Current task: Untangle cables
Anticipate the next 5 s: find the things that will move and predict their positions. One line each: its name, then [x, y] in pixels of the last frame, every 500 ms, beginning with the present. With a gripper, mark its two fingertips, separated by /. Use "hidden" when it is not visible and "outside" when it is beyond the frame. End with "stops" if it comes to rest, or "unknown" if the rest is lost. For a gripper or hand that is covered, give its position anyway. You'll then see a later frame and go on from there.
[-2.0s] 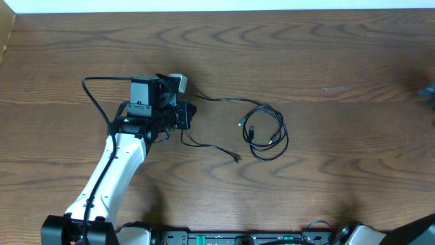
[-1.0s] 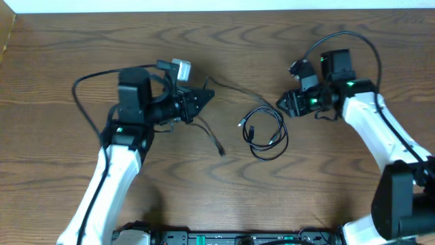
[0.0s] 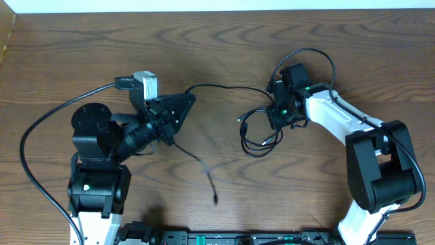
long black cable: [232, 130] [235, 108] [236, 100] [231, 119] [234, 124] [242, 125] [241, 123] [241, 123] [242, 124] [243, 119] [262, 102]
robot's left gripper: [192, 98]/[193, 98] [188, 105]/[189, 105] [191, 108]/[192, 108] [190, 107]/[192, 107] [201, 103]/[203, 104] [226, 114]/[227, 115] [220, 108]/[221, 109] [220, 108]/[222, 109] [225, 113]/[226, 113] [221, 112]/[222, 113] [219, 114]/[220, 115]
robot's right gripper: [272, 119]/[272, 119] [275, 82]/[275, 82] [277, 72]/[277, 72] [275, 86]/[289, 81] [252, 103]/[270, 89] [236, 106]/[250, 91] [241, 109]/[256, 92] [245, 102]/[262, 79] [241, 92]/[253, 73] [253, 73]/[253, 73] [297, 53]/[297, 53]

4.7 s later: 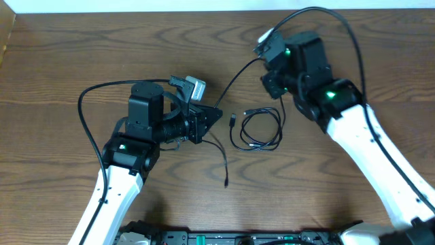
long black cable: [243, 116] [277, 89] [310, 63] [347, 60] [376, 49] [401, 78] [419, 103] [432, 108] [429, 109] [426, 110] [422, 110]
robot's left gripper: [220, 112]/[221, 112] [217, 117]/[218, 118] [215, 117]/[217, 118] [214, 112]/[227, 120] [209, 112]/[224, 122] [208, 121]/[223, 130] [207, 130]/[221, 139] stops
robot's right gripper: [268, 62]/[268, 62] [333, 43]/[333, 43] [405, 14]/[405, 14] [394, 19]/[394, 19] outside outside outside outside outside outside outside

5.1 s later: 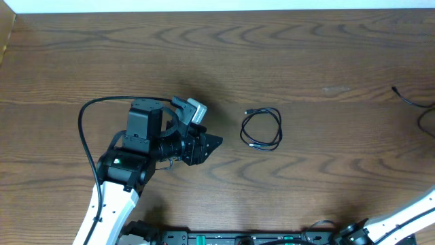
robot's left gripper: [207, 130]/[221, 140] [207, 129]/[222, 139] [207, 127]/[222, 137] [208, 127]/[223, 136] [209, 127]/[223, 136] [207, 121]/[224, 132] [199, 117]/[220, 128] [184, 113]/[209, 121] [174, 115]/[202, 122] stops
robot's right gripper: outside outside outside outside outside outside [405, 44]/[421, 50] [363, 46]/[380, 49] [337, 72]/[356, 72] [292, 89]/[317, 84] [275, 97]/[301, 87]

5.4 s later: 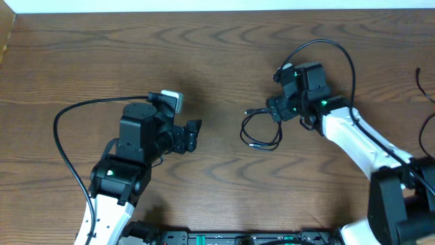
coiled black cable: [262, 129] [262, 129] [262, 129] [261, 129] [259, 129] [249, 128] [259, 121] [274, 109] [294, 98] [345, 67] [383, 59]
robot's left gripper: [172, 115]/[200, 122] [172, 115]/[200, 122] [172, 116]/[200, 123] [172, 118]/[200, 125] [172, 121]/[199, 128] stops
robot's right gripper: [267, 104]/[291, 93] [267, 115]/[289, 105] [271, 121]/[291, 113] [265, 124]/[284, 118] [261, 121]/[274, 118] [263, 119]/[263, 119] [266, 100]/[266, 100] [274, 88]/[274, 88] [296, 66]/[296, 66] [379, 13]/[379, 13] outside

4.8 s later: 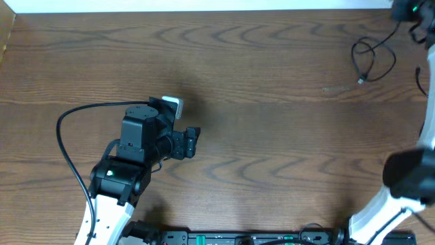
coiled black cable: [376, 54] [394, 65] [412, 75] [430, 86] [430, 88] [430, 91] [430, 92] [430, 92] [430, 92] hidden [430, 92]
robot's left gripper: [171, 124]/[199, 130] [174, 117]/[202, 124] [176, 116]/[204, 124] [176, 118]/[203, 125] [176, 118]/[203, 126] [178, 120]/[206, 128] [178, 121]/[206, 129] [175, 123]/[203, 133] [160, 133]/[190, 142] [147, 133]/[182, 139] [140, 129]/[178, 132]
robot's right gripper: outside outside outside outside outside outside outside outside outside [369, 85]/[410, 100] [339, 100]/[378, 109]

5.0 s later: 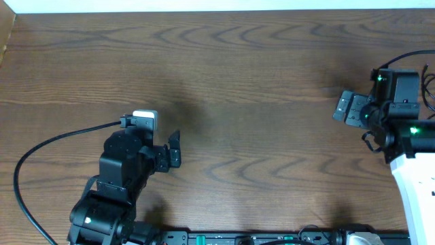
robot's left gripper: [140, 129]/[178, 132] [133, 134]/[171, 133] [123, 151]/[163, 152] [126, 159]/[165, 163] [120, 168]/[159, 173] [120, 169]/[159, 173] [120, 169]/[159, 173] [120, 169]/[159, 173] [118, 173]/[158, 176] [113, 181]/[152, 180] [112, 170]/[151, 167]
robot's right gripper: [339, 100]/[378, 109] [321, 101]/[362, 104] [323, 113]/[364, 116] [332, 131]/[374, 134] [334, 135]/[376, 138] [331, 142]/[373, 144] stops

